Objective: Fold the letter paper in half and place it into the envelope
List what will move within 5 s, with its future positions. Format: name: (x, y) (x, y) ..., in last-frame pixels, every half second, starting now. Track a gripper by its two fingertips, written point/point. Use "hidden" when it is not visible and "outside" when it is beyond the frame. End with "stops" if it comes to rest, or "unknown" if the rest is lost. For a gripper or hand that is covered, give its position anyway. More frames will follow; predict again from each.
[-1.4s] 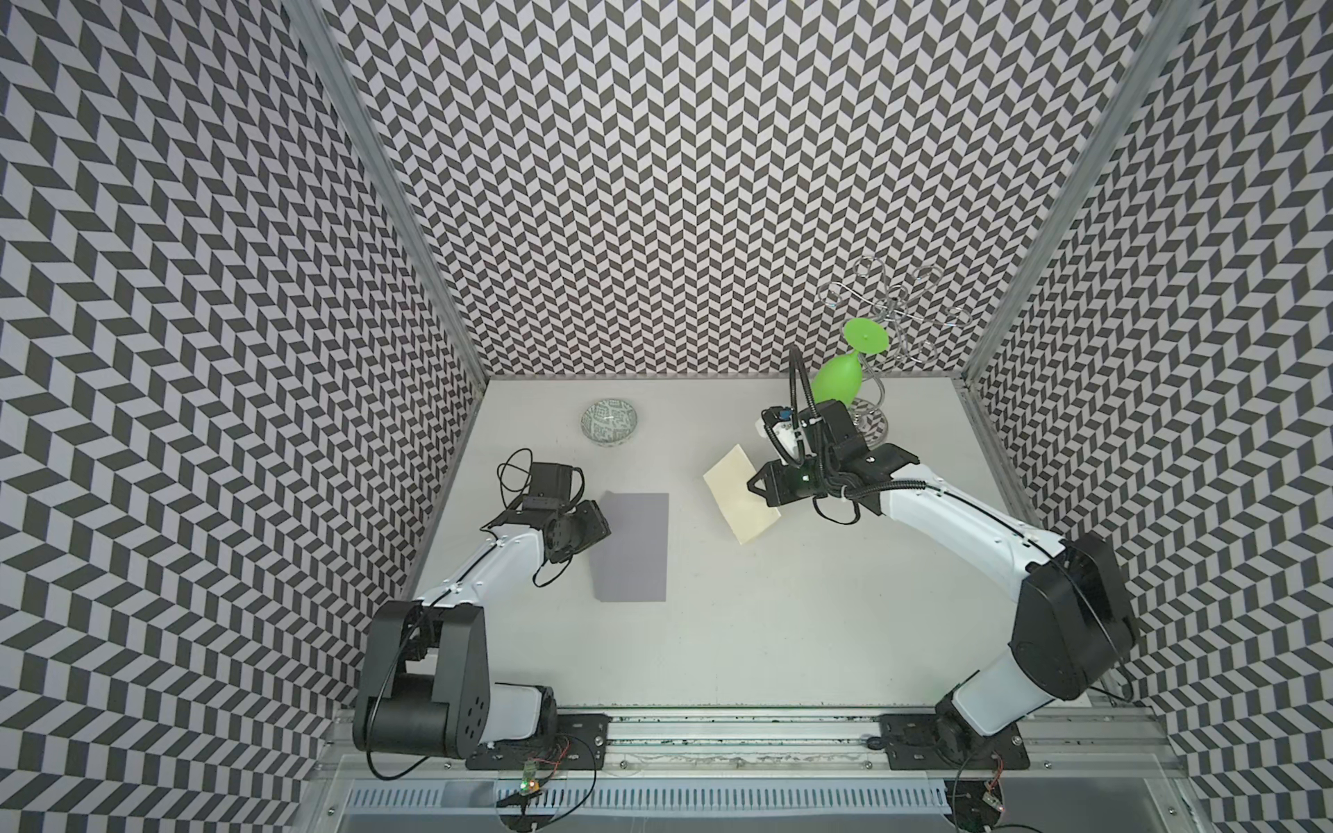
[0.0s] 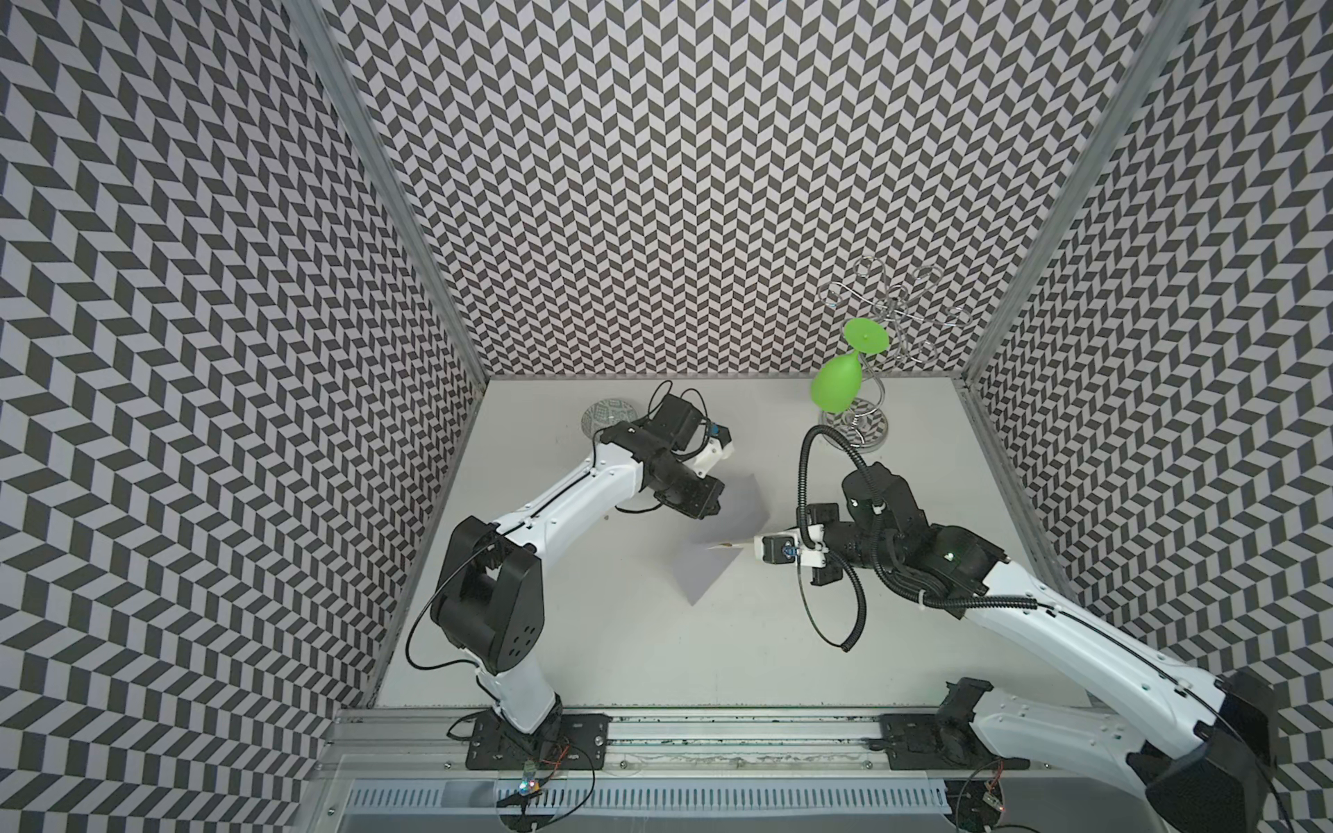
cream letter paper: (731, 546) (725, 559) (719, 572) (723, 573) (729, 572) (732, 577) (735, 579) (738, 583) (747, 581) (757, 577) (751, 595)
grey envelope: (719, 539) (726, 552) (733, 565) (741, 580) (749, 590) (754, 594) (755, 596) (756, 595) (758, 597) (758, 594) (760, 609)
left gripper: (716, 512)/(721, 506) (727, 524)/(731, 517) (737, 535)/(742, 529) (746, 544)/(750, 537) (751, 550)/(756, 544) (754, 555)/(758, 549) (754, 556)/(759, 550) (756, 558)/(761, 551) (758, 560)/(763, 554) (758, 560)/(764, 554) (763, 574)/(769, 567)
right gripper: (744, 548)/(744, 544) (738, 559)/(737, 554) (733, 570)/(731, 564) (735, 573)/(733, 566) (741, 573)/(739, 567) (746, 577)/(744, 571) (750, 579)/(748, 573) (751, 583)/(749, 577) (758, 581)/(756, 575) (766, 579)/(764, 573) (761, 596)/(759, 589)

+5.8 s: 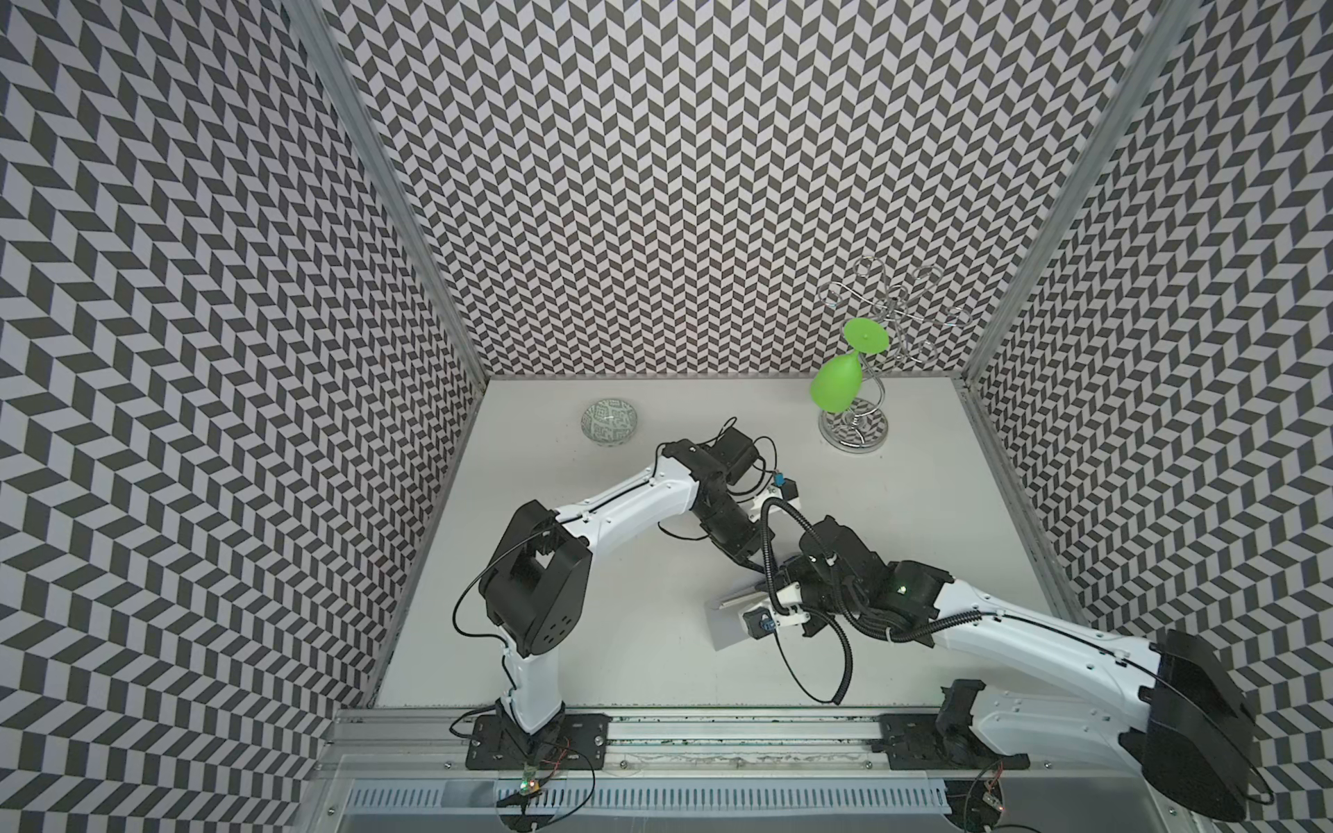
cream letter paper: (750, 602) (751, 603) (752, 605) (752, 609) (751, 613) (743, 597) (716, 554) (708, 562) (696, 575) hidden hidden
grey envelope: (762, 606) (766, 616) (768, 619) (764, 614) (764, 614) (755, 605) (727, 565) (723, 572) (716, 578) (722, 575) (728, 572)
left gripper: (766, 575)/(773, 569) (768, 577)/(774, 571) (768, 579)/(774, 573) (766, 581)/(772, 575) (764, 580)/(770, 574) (755, 568)/(761, 562) (721, 529)/(727, 523) (724, 538)/(730, 531) (729, 559)/(735, 551) (735, 568)/(741, 560) (739, 566)/(745, 558)
right gripper: (758, 602)/(756, 596) (759, 602)/(757, 596) (760, 603)/(758, 596) (758, 607)/(756, 601) (753, 611)/(751, 605) (749, 594)/(747, 588) (743, 551)/(741, 544) (738, 561)/(736, 552) (750, 569)/(748, 558) (756, 563)/(756, 552) (759, 537)/(759, 529)

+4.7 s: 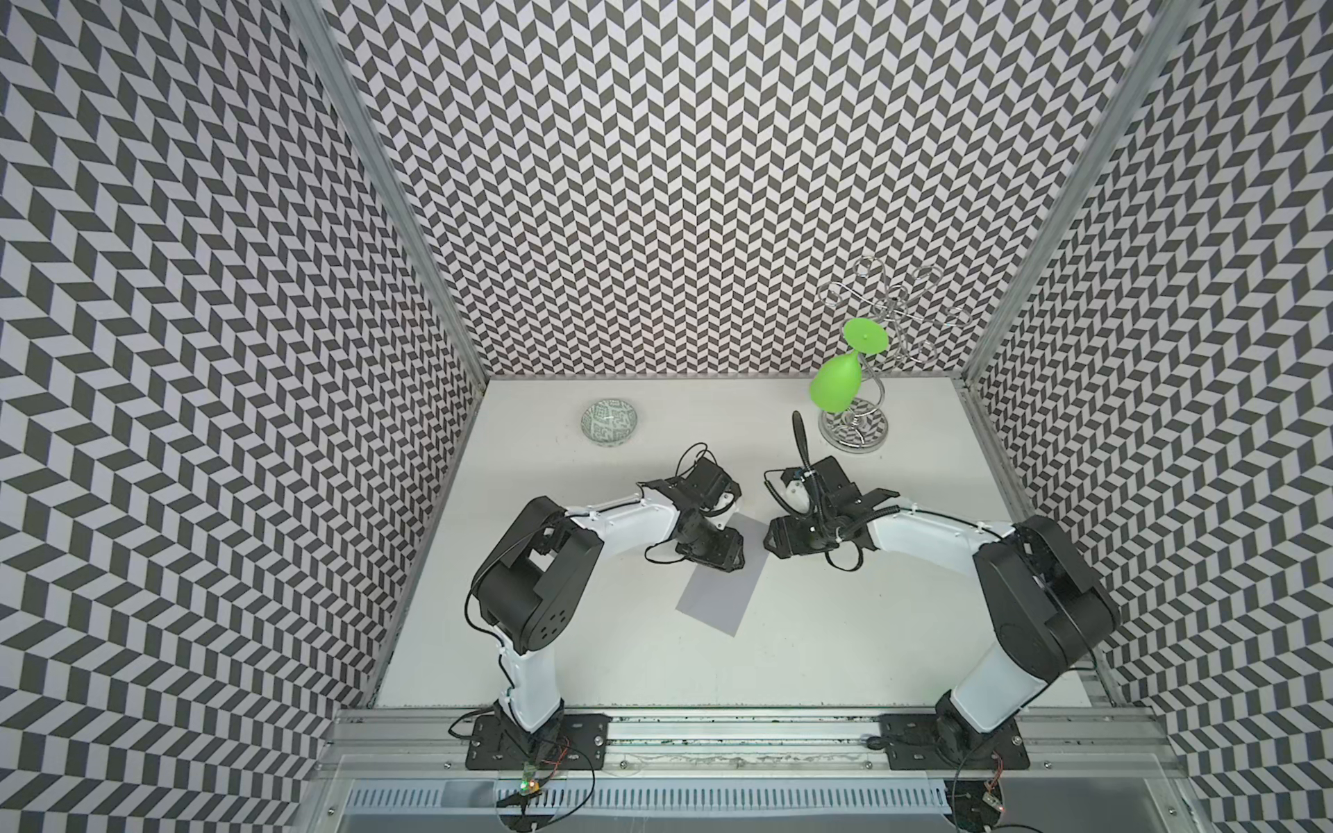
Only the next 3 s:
left gripper: (737, 569)/(744, 560) (740, 564)/(747, 556) (743, 560)/(750, 552) (675, 498)/(674, 471) (612, 494)/(604, 457) (588, 541)/(576, 502) (583, 533)/(571, 487)
right gripper: (766, 548)/(766, 539) (754, 531)/(754, 522) (742, 513)/(742, 505) (825, 484)/(833, 460) (874, 491)/(883, 460) (871, 541)/(875, 503) (873, 566)/(875, 519)

